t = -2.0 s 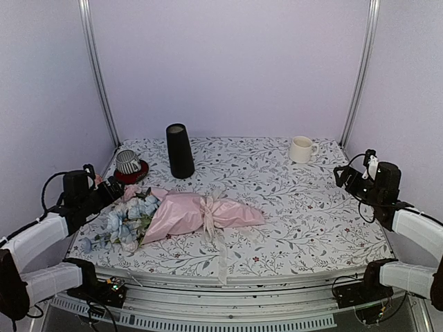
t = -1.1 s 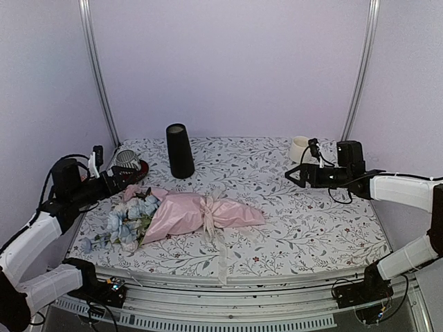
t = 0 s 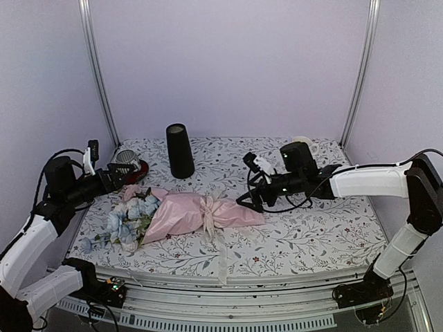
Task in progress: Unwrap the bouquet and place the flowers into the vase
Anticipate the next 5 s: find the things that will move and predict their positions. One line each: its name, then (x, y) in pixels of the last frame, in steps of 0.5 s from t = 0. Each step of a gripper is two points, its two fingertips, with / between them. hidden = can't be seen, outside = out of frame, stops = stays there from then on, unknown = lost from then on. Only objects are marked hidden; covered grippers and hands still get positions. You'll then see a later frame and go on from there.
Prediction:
pink-wrapped flower bouquet: (171, 216) (171, 216) (171, 216) (171, 216) (179, 218) (190, 219) (199, 221) (200, 221) stops
cream ribbon: (215, 229) (215, 229) (215, 229) (215, 229) (222, 232) (231, 236) (239, 240) (239, 241) (239, 241) (241, 247) (241, 247)
robot's left gripper: (121, 173)/(134, 167) (120, 172)/(133, 167) (120, 172)/(133, 167) (121, 173)/(134, 168) (123, 175)/(136, 169) (134, 178)/(147, 173) (138, 175)/(152, 171) (142, 177)/(156, 173) (140, 175)/(154, 171) (148, 179)/(162, 176) (183, 199)/(196, 200)
robot's right gripper: (238, 202)/(249, 184) (226, 219)/(235, 197) (223, 222)/(230, 200) (223, 223)/(229, 204) (236, 225)/(243, 209) (255, 233)/(266, 216) (248, 218)/(261, 198) (226, 217)/(236, 196) (224, 224)/(232, 203) (234, 229)/(243, 208) (239, 213)/(249, 195)

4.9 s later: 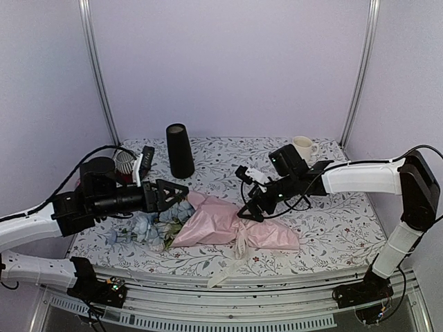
pink-wrapped flower bouquet: (203, 223) (203, 223) (203, 223) (203, 223) (204, 223) (209, 223) (211, 223) (210, 223) (216, 219) (224, 215) (226, 217)
cream ribbon: (241, 247) (241, 247) (241, 247) (241, 247) (240, 248) (241, 253) (241, 254) (241, 254) (248, 250) (259, 244) (255, 248)
robot's left gripper: (175, 192)/(188, 191) (208, 241)/(221, 241) (212, 266)/(224, 266) (205, 267)/(218, 268) (194, 253)/(206, 253) (198, 248)/(211, 248) (200, 245)/(213, 245) (199, 241)/(213, 241) (193, 230)/(208, 228) (173, 198)/(187, 194) (157, 173)/(170, 167)
robot's right gripper: (239, 215)/(249, 197) (237, 213)/(248, 197) (232, 212)/(242, 198) (231, 215)/(240, 201) (237, 229)/(245, 216) (248, 238)/(255, 228) (250, 237)/(255, 230) (251, 231)/(255, 228) (252, 226)/(255, 224) (274, 214)/(277, 213) (283, 220)/(289, 220)

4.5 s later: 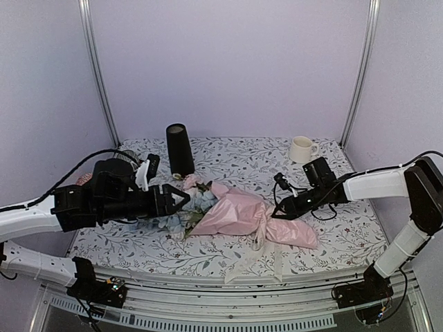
pink-wrapped flower bouquet: (224, 214) (226, 217) (229, 220) (230, 221) (230, 221) (230, 221) (234, 220) (239, 218) (245, 217) (259, 215) (257, 213)
cream ribbon: (260, 244) (255, 248) (250, 252) (247, 255) (247, 255) (247, 255) (248, 255) (248, 255) (249, 255) (260, 256) (257, 254)
robot's left gripper: (175, 201)/(189, 197) (157, 173)/(170, 167) (155, 175)/(168, 169) (171, 207)/(184, 206) (198, 252)/(204, 253) (194, 255)/(194, 255) (198, 239)/(198, 239) (199, 226)/(199, 226) (221, 215)/(221, 215) (243, 219)/(243, 219) (234, 209)/(234, 209)
robot's right gripper: (272, 215)/(275, 214) (284, 220)/(289, 219) (258, 239)/(271, 232) (255, 208)/(272, 200) (250, 201)/(268, 196) (247, 204)/(263, 200) (248, 207)/(263, 203) (246, 217)/(260, 214) (248, 222)/(261, 220) (272, 227)/(288, 224) (265, 227)/(283, 226)

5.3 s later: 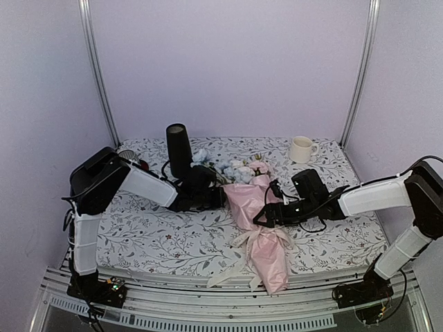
pink-wrapped flower bouquet: (249, 209) (241, 198) (238, 194) stops
cream ribbon: (252, 251) (243, 236) (239, 230) stops
robot's left gripper: (223, 199)/(223, 199) (218, 183)/(218, 183) (210, 188)/(211, 188) (202, 183)/(205, 183) (192, 215)/(196, 216) (195, 239)/(201, 242) (205, 250)/(211, 253) (213, 246)/(221, 249) (218, 237)/(225, 238) (218, 232)/(224, 233) (219, 226)/(226, 226)
robot's right gripper: (254, 221)/(271, 222) (237, 202)/(255, 206) (240, 193)/(258, 195) (259, 199)/(278, 195) (278, 209)/(289, 208) (275, 240)/(285, 240) (266, 253)/(273, 253) (255, 245)/(259, 245) (257, 245)/(257, 245) stops

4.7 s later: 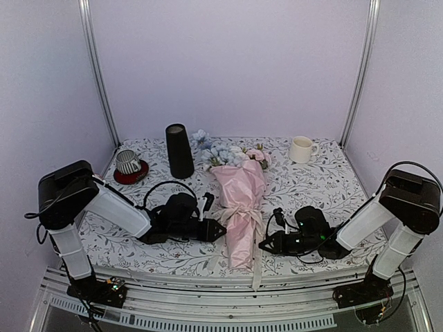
cream ribbon: (239, 230) (240, 229) (241, 228) (242, 227) (244, 223) (244, 219) (244, 215) (244, 212) (243, 210) (242, 210) (243, 203)
robot's left gripper: (219, 230)/(225, 230) (219, 226)/(224, 226) (220, 223)/(220, 223) (219, 220)/(219, 220) (220, 217)/(220, 217) (218, 209)/(218, 209) (214, 205)/(214, 205) (209, 200)/(209, 200) (203, 196)/(203, 196) (201, 193)/(201, 193) (211, 181)/(211, 181)
robot's right gripper: (259, 246)/(260, 246) (259, 246)/(259, 246) (261, 245)/(261, 245) (268, 235)/(269, 235) (280, 227)/(280, 227) (284, 216)/(285, 216) (298, 201)/(299, 201) (302, 197)/(303, 197) (306, 195)/(306, 195) (308, 195)/(309, 195) (312, 194)/(312, 194)

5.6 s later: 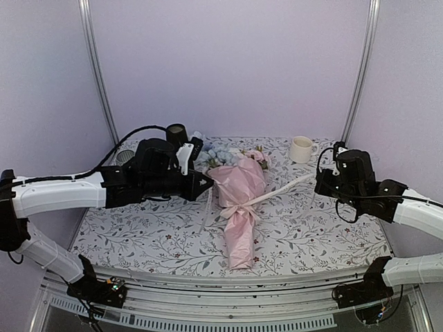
cream ribbon: (249, 203) (252, 203) (255, 204) (259, 202) (255, 207) (253, 206) (251, 202) (250, 198) (255, 191) (258, 189) (261, 185)
robot's left gripper: (212, 182)/(212, 182) (210, 189)/(210, 189) (211, 191)/(211, 191) (212, 196)/(212, 196) (216, 189)/(216, 189) (225, 161)/(225, 161) (225, 150)/(225, 150) (217, 149)/(217, 149) (200, 154)/(200, 154) (187, 164)/(187, 164) (177, 156)/(177, 156)
robot's right gripper: (318, 176)/(318, 176) (323, 168)/(323, 168) (329, 164)/(329, 164) (337, 156)/(338, 156) (332, 170)/(332, 170) (320, 195)/(321, 195) (320, 195)/(320, 196) (330, 178)/(330, 179) (347, 152)/(347, 152) (349, 151)/(350, 151) (357, 134)/(357, 135)

